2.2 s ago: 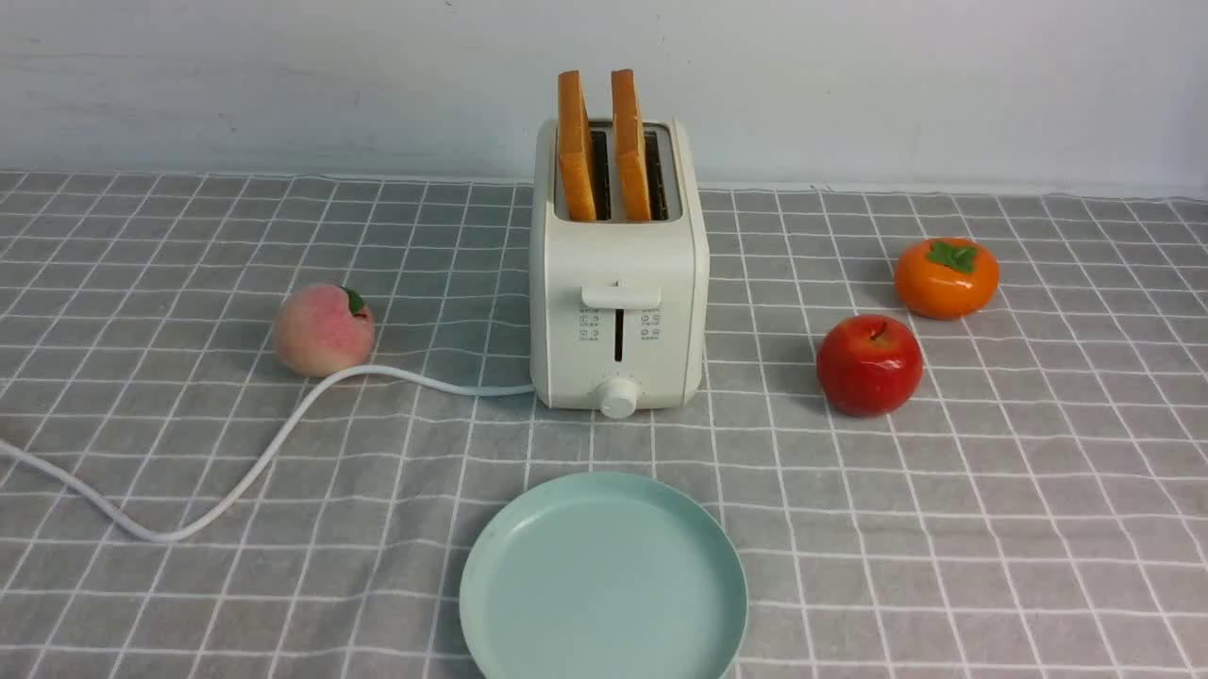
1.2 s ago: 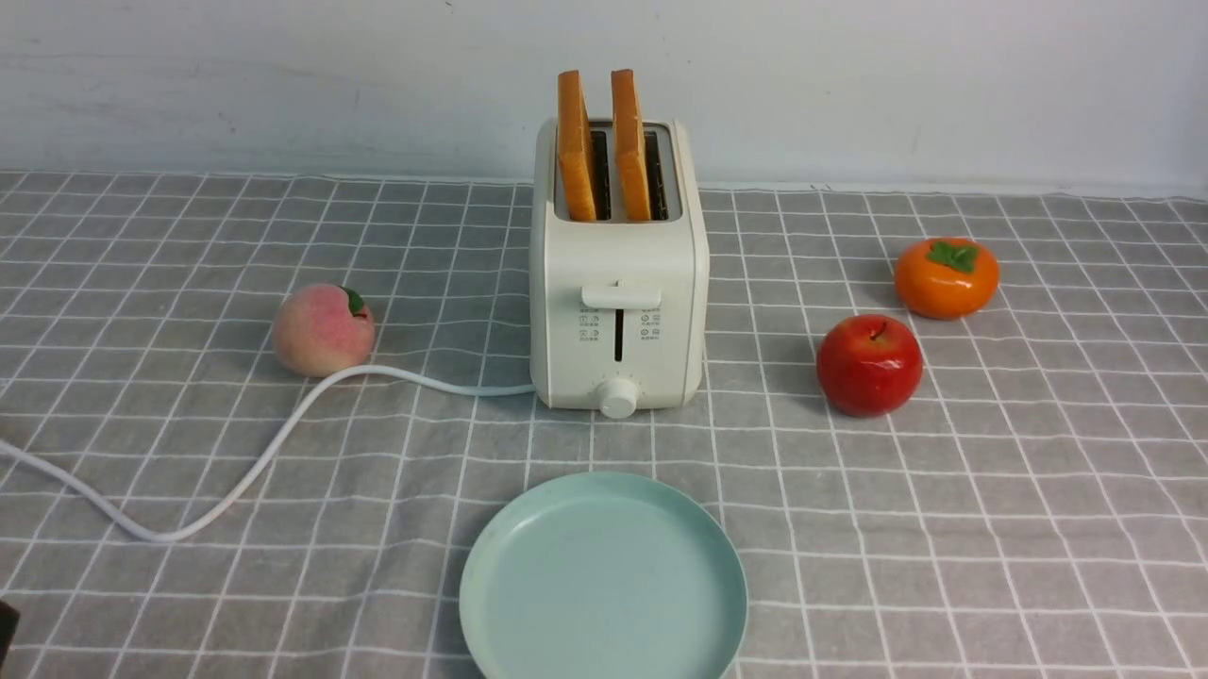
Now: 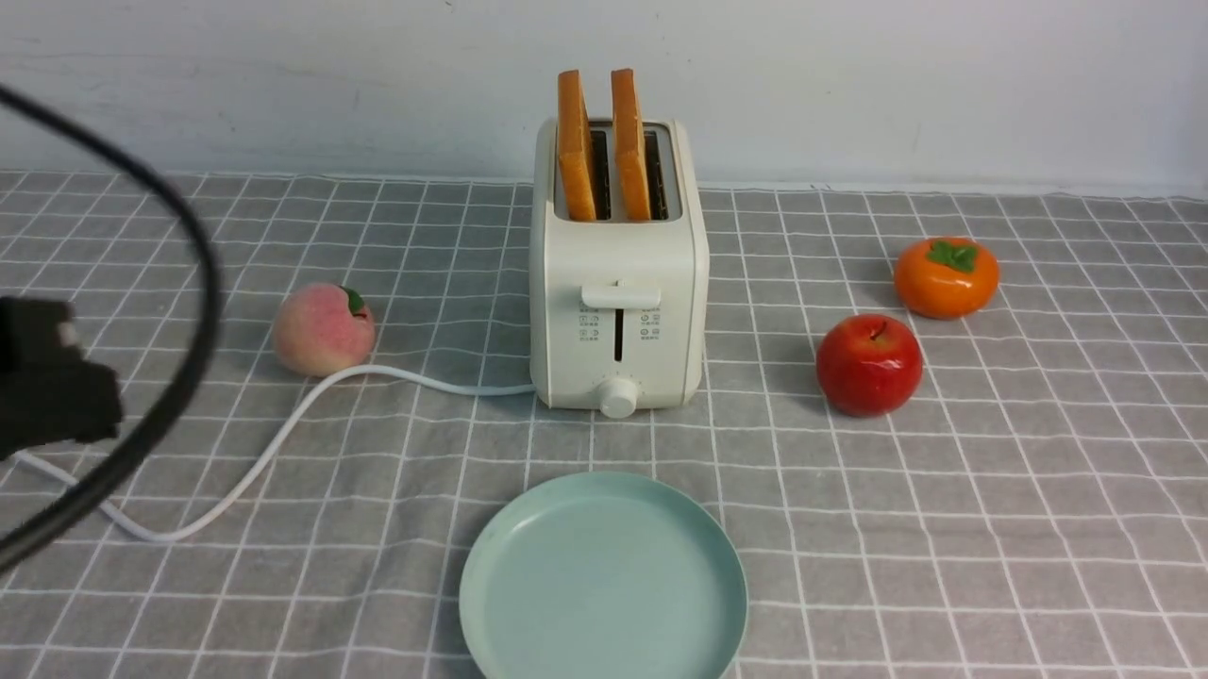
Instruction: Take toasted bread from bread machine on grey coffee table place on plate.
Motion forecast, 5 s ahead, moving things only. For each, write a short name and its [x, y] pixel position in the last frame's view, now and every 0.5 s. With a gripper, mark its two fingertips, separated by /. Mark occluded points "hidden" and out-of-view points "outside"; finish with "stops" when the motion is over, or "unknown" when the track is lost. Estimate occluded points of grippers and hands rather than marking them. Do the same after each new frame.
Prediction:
toasted bread slice: [576, 157] [576, 157] [576, 157] [552, 104] [445, 121] [514, 317] [630, 551] [591, 592] stops
toasted bread slice: [630, 155] [630, 155] [630, 155] [630, 155] [630, 155] [630, 155] [630, 155] [630, 155] [630, 155] [633, 148] [630, 211]
robot's left gripper: [96, 396]/[96, 396] [417, 190]/[417, 190] [537, 151]/[601, 145] [550, 100]/[564, 99] outside [587, 483]/[603, 481] [576, 555]/[632, 556] [345, 570]/[363, 573] [157, 554]/[157, 554] outside outside
robot's right gripper: outside outside outside outside outside outside outside [1096, 326]/[1109, 328] [717, 174]/[770, 165] [577, 148]/[647, 137] outside

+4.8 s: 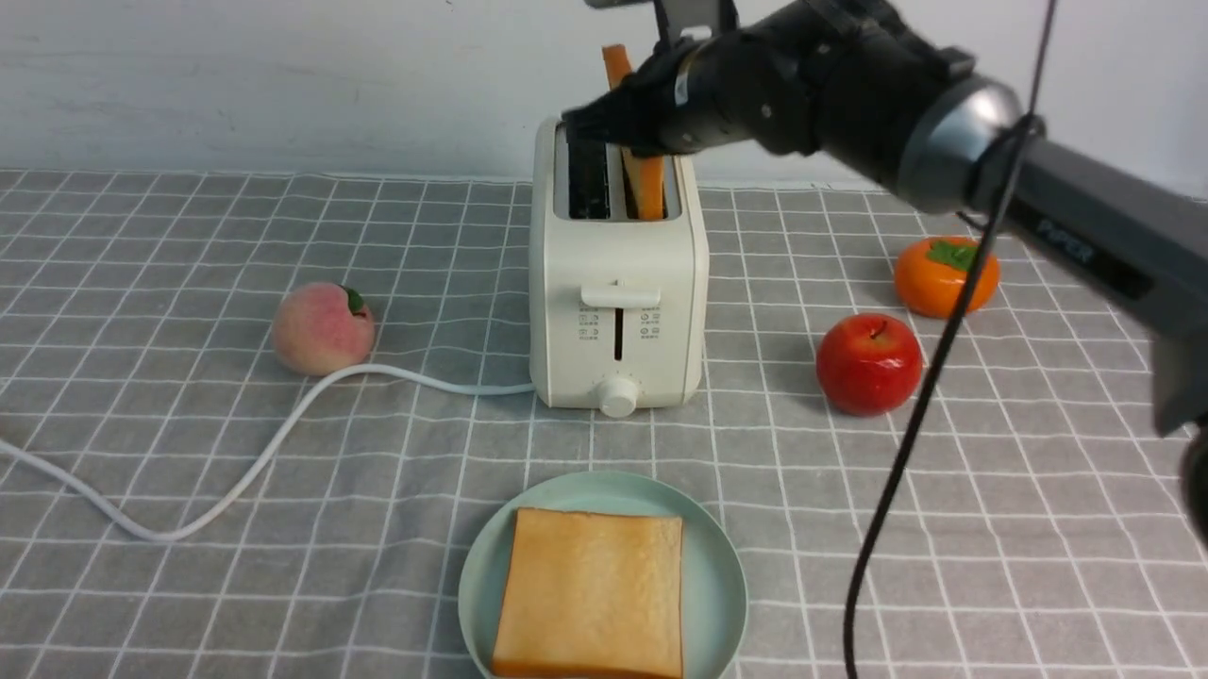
toasted bread slice: [636, 138] [620, 321] [604, 505] [571, 572] [601, 575] [615, 583] stops
robot's left gripper: outside outside outside outside outside outside [88, 536]/[88, 536] [100, 492]/[101, 492] [101, 492]/[102, 492] [24, 637]/[28, 637] outside
robot's right gripper: [628, 116]/[642, 113] outside [665, 449]/[676, 450] [590, 504]/[601, 508] [656, 491]/[692, 490] [1008, 173]/[1012, 173] outside outside outside stops

